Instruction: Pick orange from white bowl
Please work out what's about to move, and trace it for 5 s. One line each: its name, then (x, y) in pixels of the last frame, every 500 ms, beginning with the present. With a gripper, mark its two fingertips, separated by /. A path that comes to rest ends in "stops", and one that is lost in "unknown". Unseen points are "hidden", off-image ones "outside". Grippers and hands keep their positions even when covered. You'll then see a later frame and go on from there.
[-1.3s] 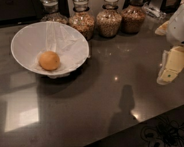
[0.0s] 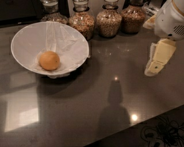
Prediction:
robot gripper: (149, 74)/(145, 26) (134, 71)/(133, 27) (114, 65)/(114, 27) (108, 64)/(109, 27) (103, 63)/(104, 26) (88, 61)/(87, 25) (76, 58)/(74, 24) (70, 58)/(67, 25) (63, 57)/(61, 31) (59, 60)/(56, 35) (54, 62)/(50, 40)

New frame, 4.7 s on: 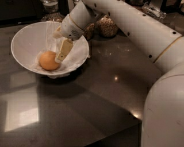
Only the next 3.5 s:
orange: (49, 61) (49, 61) (49, 61) (49, 60) (49, 60) (50, 59) (53, 56) (64, 45)
robot gripper: (58, 61)/(54, 36) (53, 63)/(49, 42) (49, 66)/(46, 48) (50, 68)/(46, 52) (51, 68)/(46, 53) (52, 67)/(47, 52) (54, 64)/(51, 49) (65, 55)/(62, 36)

